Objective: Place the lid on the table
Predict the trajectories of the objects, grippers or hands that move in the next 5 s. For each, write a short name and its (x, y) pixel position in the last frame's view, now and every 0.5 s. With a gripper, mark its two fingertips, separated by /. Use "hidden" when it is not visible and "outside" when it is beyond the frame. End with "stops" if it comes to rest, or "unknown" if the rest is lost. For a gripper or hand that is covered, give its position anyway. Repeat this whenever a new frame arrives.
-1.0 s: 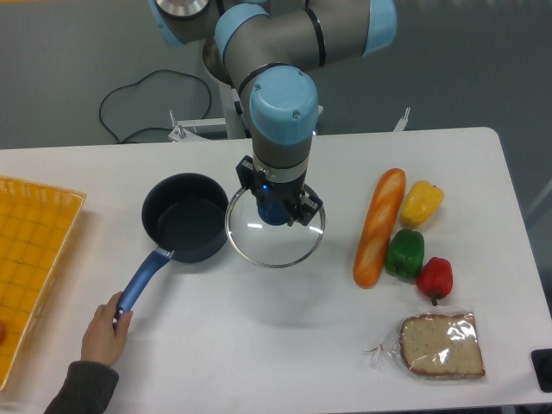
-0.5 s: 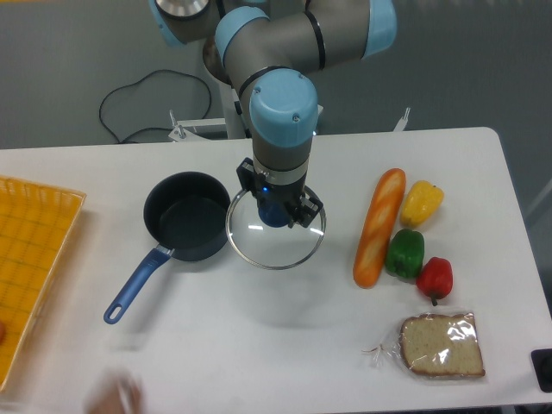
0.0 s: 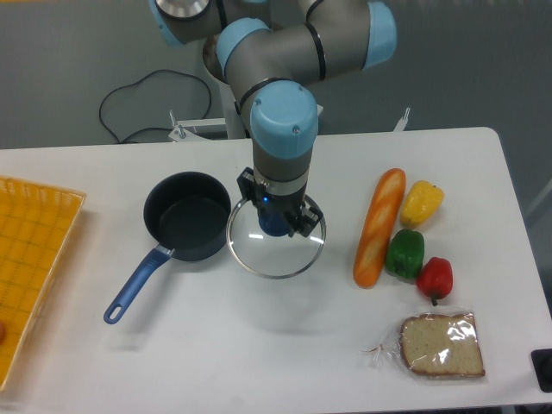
glass lid with blue knob: (276, 235) (274, 256) (272, 275) (270, 288) (267, 297) (265, 302) (263, 305) (261, 312) (259, 318) stops
gripper: (288, 230)/(268, 218) (284, 253)/(264, 240) (283, 273)/(264, 260) (280, 288)/(261, 275) (277, 298)/(259, 285) (276, 300)/(258, 287) (274, 303)/(256, 289) (271, 311)/(253, 298) (269, 317)/(251, 304) stops

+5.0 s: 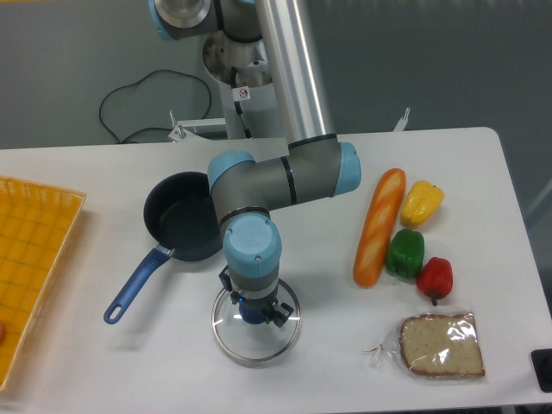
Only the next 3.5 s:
gripper: (267, 317)/(249, 304) (265, 317)/(248, 304) (263, 317)/(245, 304) (262, 317)/(244, 305) (263, 318)/(243, 304) (264, 319)/(241, 303) (268, 322)/(237, 299) (272, 322)/(235, 295)

